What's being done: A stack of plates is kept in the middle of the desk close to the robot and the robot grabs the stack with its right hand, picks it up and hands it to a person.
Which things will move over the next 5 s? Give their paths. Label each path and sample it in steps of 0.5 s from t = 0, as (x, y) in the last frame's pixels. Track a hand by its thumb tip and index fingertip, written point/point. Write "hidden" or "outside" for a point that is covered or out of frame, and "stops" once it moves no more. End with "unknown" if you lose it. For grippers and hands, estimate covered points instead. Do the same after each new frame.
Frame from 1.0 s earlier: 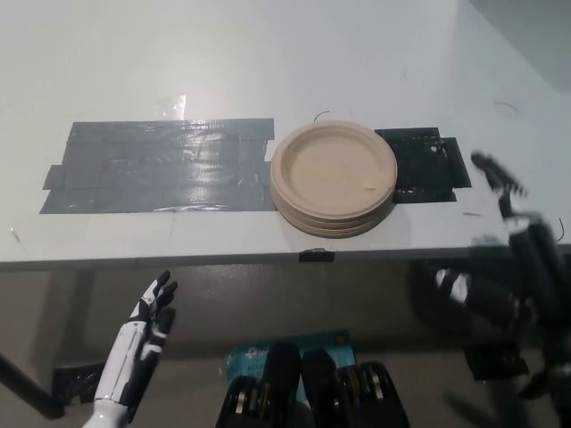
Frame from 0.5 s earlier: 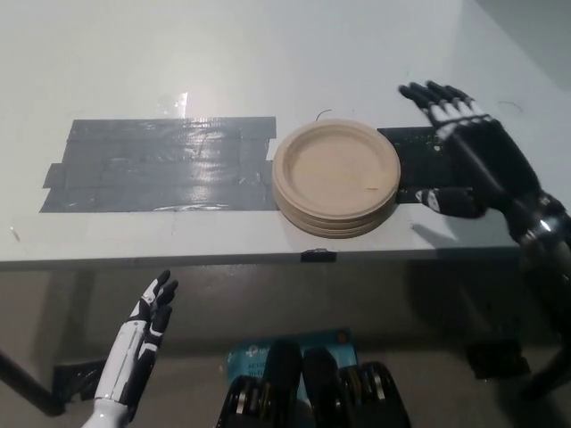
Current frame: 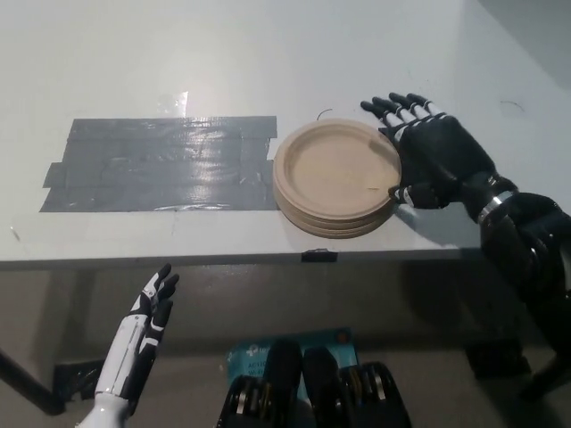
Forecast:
left robot hand: (169, 300)/(169, 265) (169, 295)/(169, 257) (169, 292)/(169, 256) (171, 287)/(170, 251) (176, 281)/(175, 245) (178, 282)/(178, 245) (178, 281)/(178, 244) (180, 280)/(180, 243) (183, 281)/(184, 245) stops
right robot hand: (389, 192)/(361, 104) (408, 196)/(375, 113) (430, 196)/(395, 108) (421, 207)/(394, 125) (409, 201)/(384, 121) (393, 204)/(369, 134) (387, 223)/(358, 161) (387, 234)/(355, 172) (384, 231)/(352, 165) (378, 223)/(347, 159) (367, 216)/(335, 158)

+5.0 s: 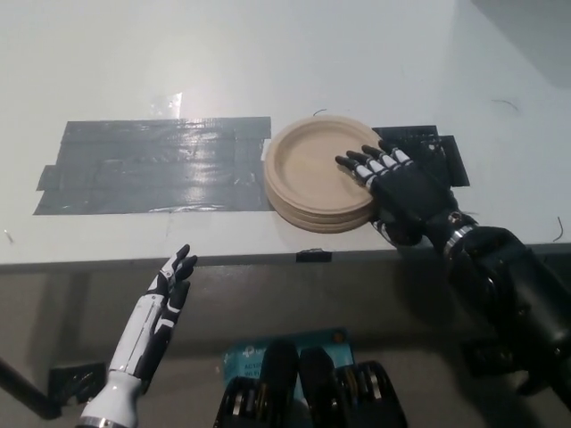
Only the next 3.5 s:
stack of beige plates: (327, 174) (317, 150) (329, 141) (327, 102) (325, 89) (310, 74) hidden hidden
left robot hand: (186, 282)/(187, 245) (188, 283)/(191, 248) (188, 284)/(191, 249) (188, 284)/(191, 249) (190, 286)/(193, 251) (190, 292)/(194, 258) stops
right robot hand: (368, 217)/(335, 159) (341, 202)/(329, 152) (329, 180)/(336, 141) (324, 155)/(339, 113) (320, 141)/(334, 99) (302, 123)/(312, 76) (304, 141)/(297, 50) (317, 185)/(319, 80)
human hand: outside outside outside (324, 28)/(294, 31) (330, 42)/(298, 45) (340, 51)/(302, 38) outside outside

